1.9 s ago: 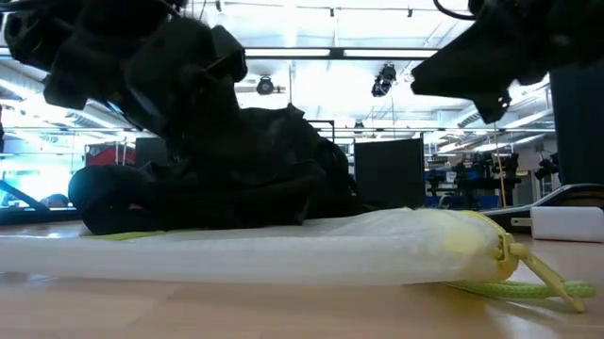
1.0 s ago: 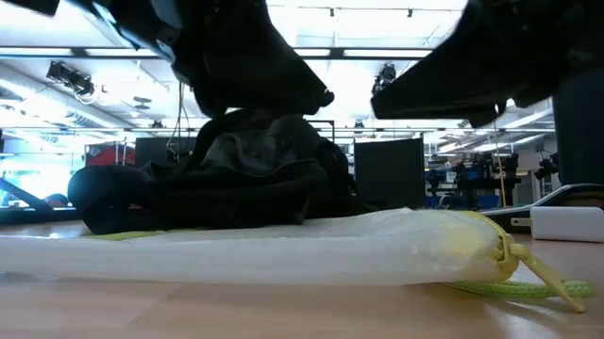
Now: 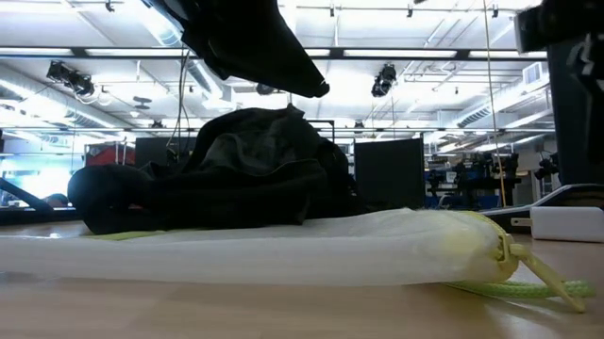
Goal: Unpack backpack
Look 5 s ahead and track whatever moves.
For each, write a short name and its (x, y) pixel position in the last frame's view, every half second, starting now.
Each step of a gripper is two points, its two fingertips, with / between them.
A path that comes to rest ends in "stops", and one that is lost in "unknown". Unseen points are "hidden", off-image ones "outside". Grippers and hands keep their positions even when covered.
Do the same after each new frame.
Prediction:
translucent mesh pouch with yellow zipper: (274, 250) (274, 250) (274, 250) (274, 250) (274, 250) (274, 250) (274, 250) (274, 250) (268, 247) (228, 238) (206, 196)
white power adapter: (568, 224) (568, 224) (567, 224) (561, 223) (555, 222) (531, 222) (508, 222) (501, 223) (468, 218) (404, 194) (346, 175)
left gripper: (322, 95)/(328, 88) (322, 96)/(328, 88) (322, 102)/(328, 95) (320, 133)/(327, 127) (319, 164)/(327, 158) (316, 167)/(324, 162) (314, 171)/(321, 165) (311, 173)/(319, 167) (311, 172)/(318, 167) (286, 157)/(294, 152) (190, 138)/(200, 132)
right gripper: (602, 184)/(593, 165) outside outside outside (545, 237)/(530, 218) (523, 238)/(506, 221) (500, 239)/(482, 224) (495, 241)/(473, 227) (464, 233)/(448, 220) (387, 204)/(390, 191) (322, 183)/(336, 173)

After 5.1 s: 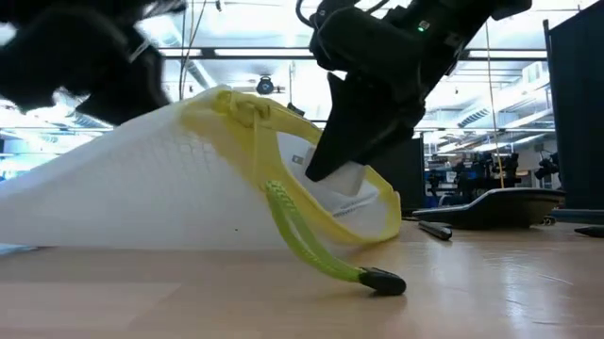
translucent mesh pouch with yellow zipper: (203, 186) (263, 189) (323, 192) (364, 190) (378, 183) (371, 217) (363, 235) (363, 235) (367, 228) (376, 210) (385, 192)
black pen: (434, 230) hidden hidden hidden hidden hidden hidden hidden hidden hidden (506, 234)
left gripper: (168, 134)/(177, 128) (182, 174)/(193, 168) (197, 213)/(208, 208) (206, 237)/(217, 233) stops
right gripper: (311, 179)/(326, 169) (326, 183)/(339, 174) (342, 186)/(352, 178) (379, 186)/(385, 178) (449, 178)/(446, 170) (555, 207)/(544, 198) outside outside outside outside (442, 174)/(434, 165)

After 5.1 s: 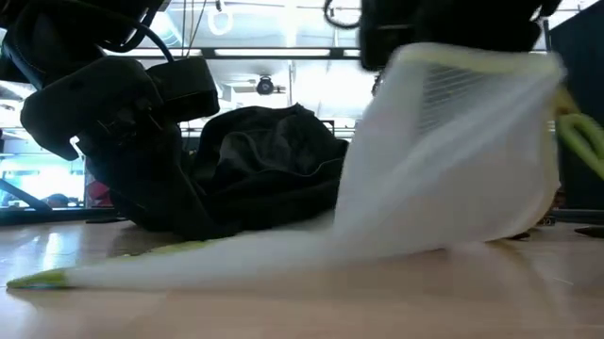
translucent mesh pouch with yellow zipper: (387, 188) (348, 197) (366, 204) (377, 222) (377, 227) (377, 232) (377, 234) (377, 234) (382, 210) (371, 200) (379, 204)
right gripper: (442, 174)/(434, 165) (384, 181)/(388, 171) (415, 159)/(406, 151) (462, 117)/(454, 113) outside outside (602, 221)/(590, 212) (591, 221)/(573, 212) (491, 197)/(480, 187) (423, 182)/(415, 172) (473, 168)/(462, 160)

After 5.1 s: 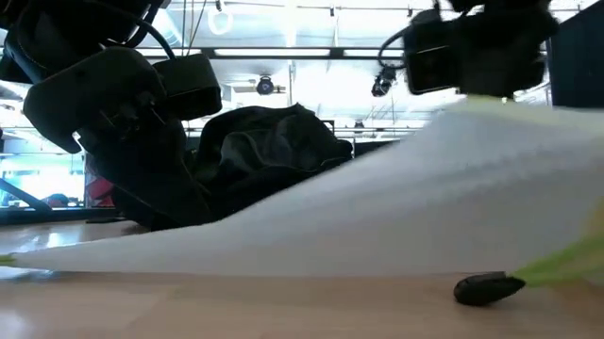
translucent mesh pouch with yellow zipper: (382, 205) (377, 234) (377, 234) (373, 218) (368, 209) (360, 215) (338, 209) (318, 206) (326, 234) stops
right gripper: (489, 165)/(477, 158) (580, 217)/(562, 207) outside outside (545, 201)/(529, 191) (482, 209)/(469, 200) (436, 183)/(426, 174) (434, 156)/(422, 147) (530, 181)/(509, 172) (535, 202)/(513, 194) (540, 222)/(517, 215)

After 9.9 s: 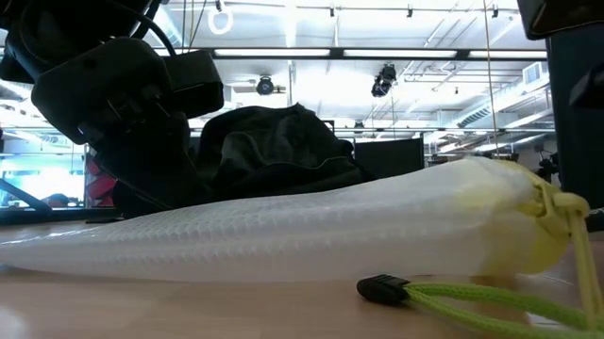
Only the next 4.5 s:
translucent mesh pouch with yellow zipper: (326, 234) (326, 234) (326, 234) (326, 234) (319, 230) (301, 220) (290, 213) (284, 212) (280, 225) (278, 232)
right gripper: outside outside outside outside outside (455, 171)/(444, 162) (397, 208)/(389, 198) (420, 158)/(410, 147) (493, 172)/(478, 164) (530, 205)/(512, 199)

